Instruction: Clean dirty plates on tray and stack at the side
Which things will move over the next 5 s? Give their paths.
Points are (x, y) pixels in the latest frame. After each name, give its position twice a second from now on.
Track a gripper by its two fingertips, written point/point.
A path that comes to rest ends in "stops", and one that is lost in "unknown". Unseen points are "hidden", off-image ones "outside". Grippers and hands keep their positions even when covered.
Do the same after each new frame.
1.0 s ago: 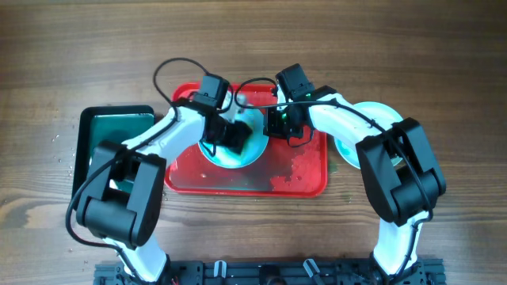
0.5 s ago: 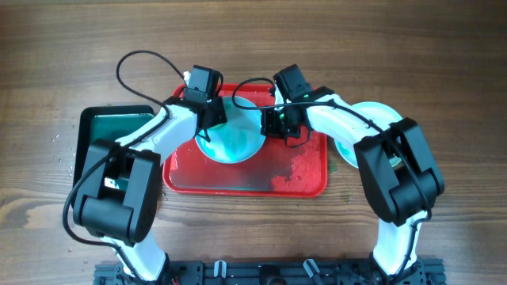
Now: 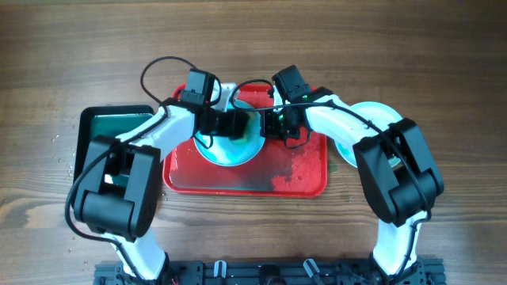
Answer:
light blue plate: (230, 133) (230, 136) (264, 126) (275, 105) (301, 104) (343, 113) (371, 136) stops
green sponge: (242, 125) (236, 139) (189, 111) (189, 115) (189, 115) (189, 115) (178, 118) (110, 145) (122, 170) (119, 165) (118, 164)
robot's left gripper: (242, 129)/(242, 129) (236, 142)/(236, 142) (183, 105)/(183, 105) (187, 107)/(187, 107) (187, 106)/(187, 106) (187, 106)/(187, 106) (186, 106)/(186, 106) (96, 135)/(96, 135) (106, 161)/(123, 147) (93, 116)/(129, 91) (93, 117)/(129, 91)
robot's right gripper: (262, 134)/(263, 134) (262, 134)/(263, 134) (298, 121)/(298, 121) (299, 106)/(299, 106) (306, 128)/(307, 128) (402, 126)/(403, 126) (387, 136)/(410, 155) (332, 110)/(363, 119) (333, 109)/(364, 117) (386, 111)/(438, 114) (402, 133)/(461, 129)

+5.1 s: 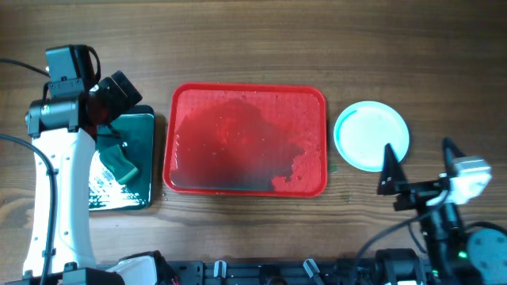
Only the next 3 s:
robot's left gripper: (93, 117)/(129, 91) (93, 117)/(129, 91) (93, 117)/(129, 91) (113, 124)/(160, 124) (134, 149)/(176, 151) stops
robot's right gripper: (388, 143)/(442, 137) (355, 147)/(398, 140) stops

